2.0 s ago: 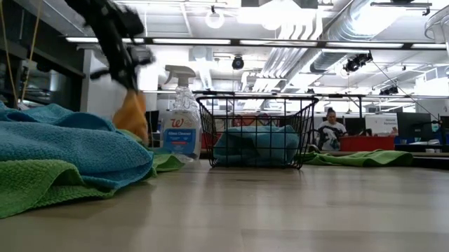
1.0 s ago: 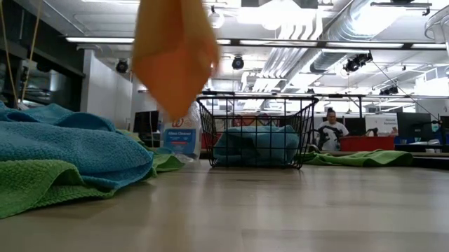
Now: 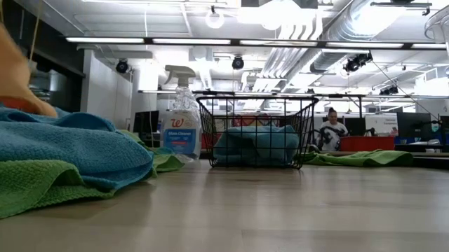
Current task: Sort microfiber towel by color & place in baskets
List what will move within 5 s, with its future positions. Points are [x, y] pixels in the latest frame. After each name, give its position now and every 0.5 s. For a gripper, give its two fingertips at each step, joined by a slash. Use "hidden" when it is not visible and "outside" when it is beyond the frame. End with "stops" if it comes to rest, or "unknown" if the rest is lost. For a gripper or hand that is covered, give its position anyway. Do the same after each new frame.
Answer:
orange towel: [11, 80] hidden hidden [13, 46] [4, 92] hidden hidden [1, 101] stops
robot's left gripper: outside outside outside outside outside outside outside outside outside [147, 7]/outside [162, 36]/[168, 12]
robot's right gripper: outside outside outside outside outside outside outside outside outside/[295, 0] outside/[303, 12] [301, 17]/[310, 29]

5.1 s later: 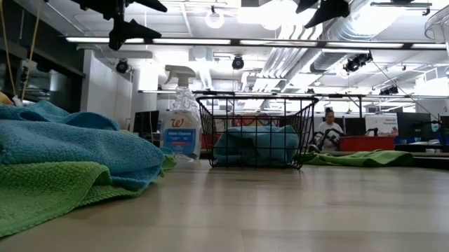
green towel: [358, 158] [358, 158] [358, 158] [359, 151] [362, 135] [343, 80] [324, 29] hidden hidden hidden hidden
robot's left gripper: [162, 35]/[167, 12] [145, 10]/outside outside [142, 2]/outside outside outside outside outside outside outside outside
robot's right gripper: [297, 15]/[306, 28] [309, 40]/[325, 50] [335, 130]/[362, 136] [342, 161]/[369, 165] [376, 157]/[377, 157] [334, 38]/[334, 38] outside outside outside outside outside

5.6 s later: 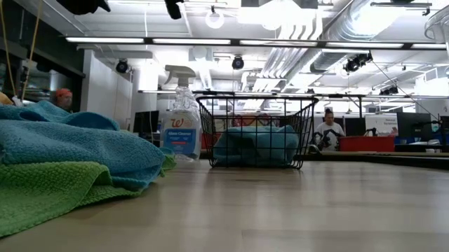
green towel: [130, 144] [130, 144] [130, 144] [130, 144] [130, 143] [130, 141] [132, 138] [135, 136] [134, 139] [129, 142] hidden
glass cleaner spray bottle: [181, 119] [181, 119] [181, 119] [181, 119] [180, 119] [178, 118] [175, 117] [172, 115] [177, 115] stops
robot's left gripper: outside outside [131, 81]/[143, 73] [104, 121]/[120, 122] [103, 137]/[118, 141] [118, 124]/[118, 124] [112, 69]/[112, 69] [130, 97]/[130, 97] [133, 130]/[133, 130] [117, 127]/[117, 127] [87, 131]/[87, 131]
robot's right gripper: outside outside [365, 43]/[384, 52] [342, 54]/[359, 59] [311, 49]/[324, 60] [303, 43]/[317, 56] [294, 32]/[307, 48] stops

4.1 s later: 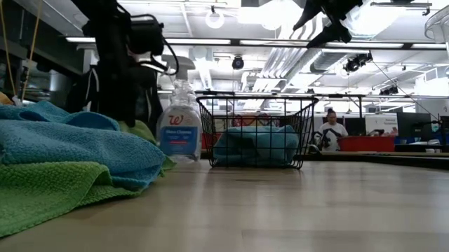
green towel: [133, 141] [128, 142] hidden [163, 87] [196, 58] [234, 34] [235, 29] [285, 20] [378, 8] hidden hidden
robot's left gripper: [131, 127]/[131, 127] [114, 130]/[114, 130] [83, 126]/[83, 126] [125, 46]/[125, 46] outside outside outside outside [199, 5]/outside [192, 17]/[198, 4] outside
robot's right gripper: [294, 31]/[306, 47] [294, 31]/[306, 47] [294, 31]/[306, 47] [293, 24]/[302, 43] outside outside outside outside outside outside outside

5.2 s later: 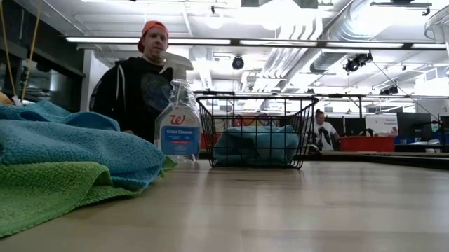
teal towel: hidden hidden hidden hidden hidden hidden hidden hidden hidden [74, 91] [240, 16]
clear plastic bin: [445, 77] [445, 77] [441, 82] [439, 85] [437, 87] stops
robot's left gripper: outside outside outside outside outside [153, 50]/[159, 42] [110, 125]/[121, 126] [101, 151]/[112, 155] [95, 159]/[95, 159] [93, 89]/[93, 89] outside
robot's right gripper: outside outside outside outside outside outside/[412, 17] [363, 40]/[382, 55] [312, 40]/[322, 59] [302, 4]/[310, 24] outside outside

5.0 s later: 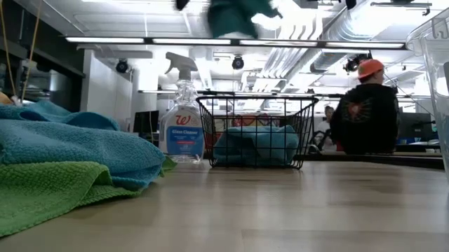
blue towel: [79, 145] [79, 145] [79, 145] [79, 145] [79, 145] [79, 145] [79, 145] [79, 145] [160, 75] [245, 25] [242, 85]
teal towel: [239, 13] [264, 56] [262, 104] [258, 124] [257, 132] stops
robot's left gripper: outside [251, 36]/[251, 36] [255, 80]/[256, 78] [239, 63]/[246, 50] [71, 43]/[52, 7] [14, 53]/outside [105, 109]/[78, 100] [85, 144]/[69, 141] outside outside [252, 40]/[252, 40]
robot's right gripper: outside outside outside outside outside outside outside/[296, 6] outside/[302, 5] outside outside outside

